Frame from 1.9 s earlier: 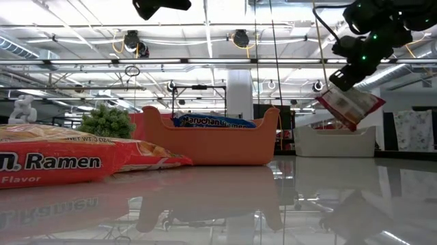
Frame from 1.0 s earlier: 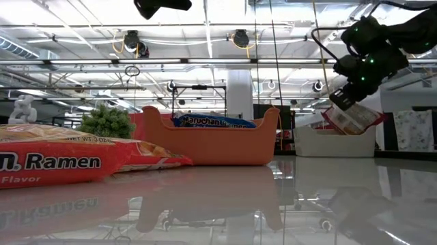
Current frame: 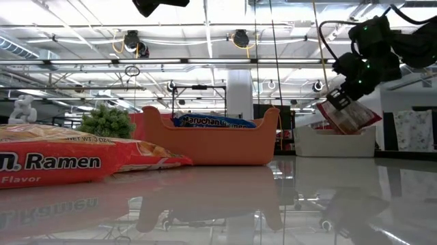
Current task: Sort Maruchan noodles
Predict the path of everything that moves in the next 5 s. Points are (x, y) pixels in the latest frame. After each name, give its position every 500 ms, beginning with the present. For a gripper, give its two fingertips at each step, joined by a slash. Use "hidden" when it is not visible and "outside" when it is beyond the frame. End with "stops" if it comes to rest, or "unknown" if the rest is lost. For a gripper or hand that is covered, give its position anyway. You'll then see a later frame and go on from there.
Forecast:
dark red ramen packet: (349, 115) (341, 126) (335, 124) (333, 126) (333, 129) (333, 130) (333, 130) (336, 135) stops
robot's left gripper: (188, 2)/outside (187, 2)/outside outside outside outside outside outside outside outside outside outside
robot's right gripper: (348, 94)/(348, 94) (345, 110)/(345, 109) (332, 104)/(336, 102) (324, 106)/(328, 104) (330, 108)/(334, 106) (330, 121)/(334, 121) (320, 109)/(323, 109) (321, 130)/(325, 131) (313, 117)/(316, 118) (320, 129)/(324, 130) (313, 122)/(316, 123)

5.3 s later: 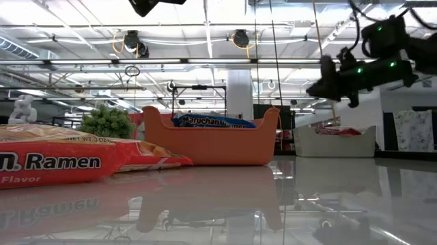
orange and yellow ramen packet: (123, 154) (123, 154) (123, 154) (123, 154) (123, 154) (120, 153) (118, 153) (115, 150) (113, 144) (99, 130) hidden
orange chicken ramen packet: (51, 157) (51, 157) (51, 157) (51, 157) (51, 157) (49, 157) (47, 158) (45, 158) (41, 157) stops
robot's left gripper: outside outside (142, 13)/outside (67, 52)/(60, 39) (38, 111)/(42, 107) (49, 141)/(50, 150) (53, 148)/(51, 159) (52, 165)/(49, 175) (66, 154)/(66, 154) (58, 114)/(58, 114) outside
robot's right gripper: (306, 92)/(309, 94) (291, 54)/(292, 60) (288, 9)/(286, 17) (292, 10)/(289, 19) outside/(297, 8) outside/(295, 8) (296, 4)/(292, 13) (296, 5)/(292, 14) (296, 6)/(292, 15) (296, 9)/(292, 18) (297, 12)/(293, 21)

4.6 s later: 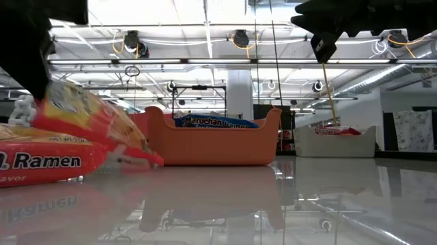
robot's left gripper: (50, 104)/(50, 104) outside outside outside outside outside outside outside outside outside outside
robot's right gripper: (296, 10)/(293, 19) (297, 12)/(293, 21) (297, 15)/(294, 23) (297, 15)/(293, 23) (297, 16)/(294, 25) (297, 17)/(293, 25) (295, 19)/(292, 26) (295, 18)/(292, 26) (295, 18)/(292, 26) (294, 22)/(291, 30) (362, 58)/(358, 69)

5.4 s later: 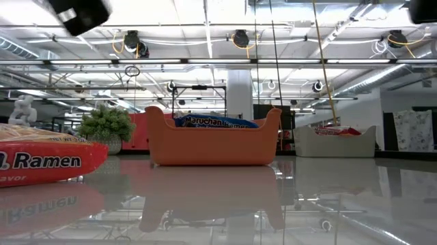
dark red and yellow ramen packet: hidden hidden hidden hidden hidden hidden hidden (382, 132) (350, 108) (331, 107) (322, 107)
robot's left gripper: (106, 15)/outside outside outside outside (192, 15)/(189, 7) (187, 52)/(184, 49) (191, 62)/(190, 60) (194, 66)/(193, 65) (193, 67)/(192, 65) (195, 65)/(194, 63) (197, 63)/(196, 61)
robot's right gripper: outside outside outside outside outside outside outside (431, 118)/(431, 118) (376, 86)/(376, 86) (348, 90)/(348, 90) (333, 85)/(333, 85)

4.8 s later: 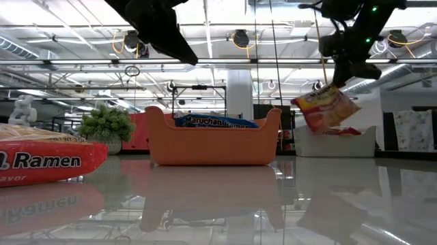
dark red and yellow ramen packet: (325, 108) (318, 105) (324, 120) (325, 123) (326, 125) (326, 125) (336, 127) stops
robot's left gripper: (197, 63)/(196, 61) (197, 62)/(197, 60) (199, 61)/(198, 58) (197, 62)/(197, 60) (197, 62)/(196, 60) (189, 69)/(188, 67) (186, 72)/(185, 70) (186, 72)/(185, 70) (186, 72)/(185, 70) (184, 72)/(184, 70) (152, 84)/(151, 79)
robot's right gripper: (334, 87)/(334, 87) (327, 86)/(327, 86) (328, 108)/(328, 108) (333, 109)/(334, 105) (294, 90)/(297, 90) (293, 116)/(293, 116) (309, 125)/(309, 125) (311, 118)/(311, 118) (327, 122)/(327, 122) (312, 90)/(312, 90) (308, 74)/(308, 74)

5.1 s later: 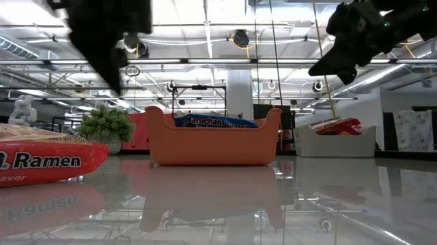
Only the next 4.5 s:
orange chicken ramen packet: (38, 157) (38, 157) (38, 157) (38, 157) (39, 153) (46, 142) (63, 157) (82, 158) stops
robot's left gripper: (124, 95)/(121, 91) outside outside outside outside outside (1, 142)/outside (124, 115)/(122, 106) (17, 134)/(1, 126) (21, 136)/outside
robot's right gripper: (309, 73)/(309, 73) (313, 95)/(313, 95) (313, 107)/(313, 107) (318, 98)/(318, 98) (322, 92)/(322, 92) (321, 92)/(321, 92) (321, 92)/(321, 92) (321, 92)/(321, 92) (324, 97)/(324, 97) (325, 93)/(325, 93)

